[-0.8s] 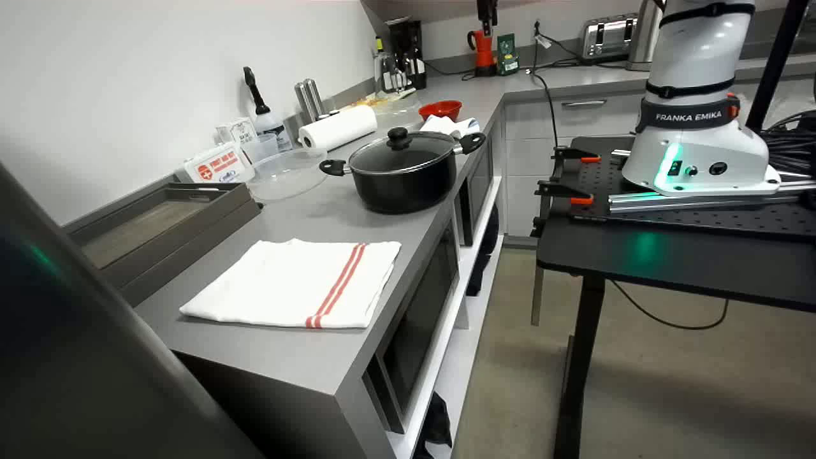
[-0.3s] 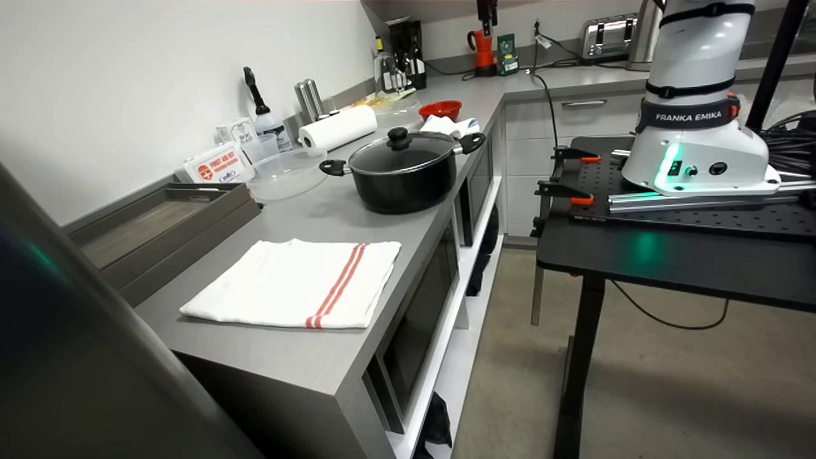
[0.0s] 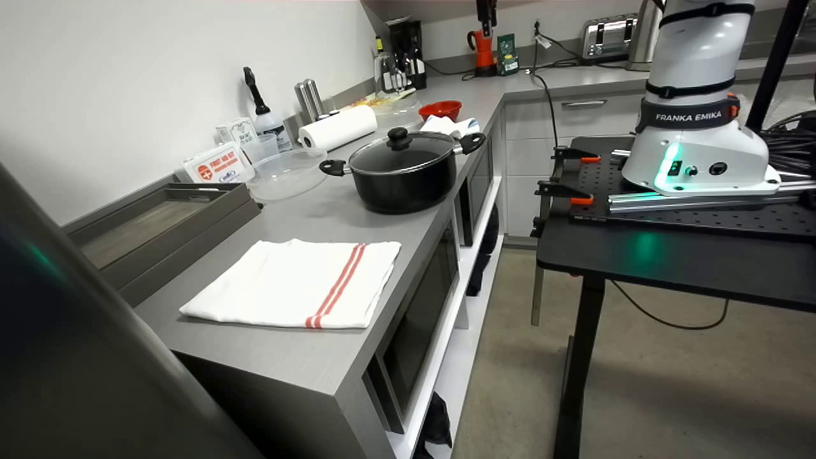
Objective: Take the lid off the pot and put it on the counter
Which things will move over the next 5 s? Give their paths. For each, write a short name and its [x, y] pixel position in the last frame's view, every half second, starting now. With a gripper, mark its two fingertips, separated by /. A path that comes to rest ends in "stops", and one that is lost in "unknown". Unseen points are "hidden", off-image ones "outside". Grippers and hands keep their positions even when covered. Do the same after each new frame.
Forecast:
glass pot lid with black knob: [402, 152] [402, 152] [402, 152] [402, 152] [402, 152] [402, 152] [402, 152] [402, 152] [402, 152] [404, 150] [405, 136]
gripper: [491, 28]/[487, 39] [479, 33]/[480, 44] [454, 34]/[462, 43] [423, 65]/[440, 73] [403, 93]/[422, 100] [392, 117]/[414, 122] [389, 126]/[411, 131] [391, 133]/[409, 137] [393, 136]/[404, 139] [394, 135]/[406, 138] [399, 118]/[411, 121]

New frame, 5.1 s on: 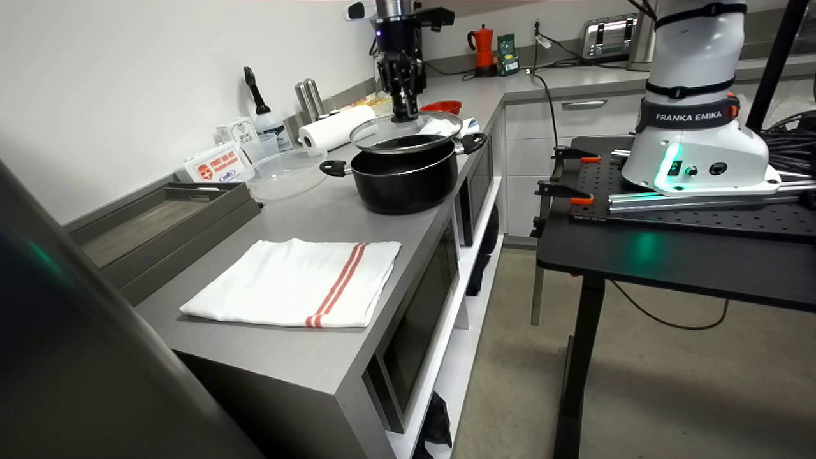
glass pot lid with black knob: [405, 131] [407, 110] [404, 87] [403, 80] [400, 87] [389, 95] [382, 105] [380, 118] [377, 132] [375, 142] [373, 148]
gripper: [399, 113]/[411, 116] [402, 97]/[412, 100] [405, 72]/[410, 74] [405, 67]/[409, 68] [406, 79]/[409, 80] [390, 83]/[392, 84] [384, 95]/[383, 96] [383, 113]/[381, 115] [381, 127]/[378, 129] [373, 131]/[371, 134] [372, 138]/[370, 141]

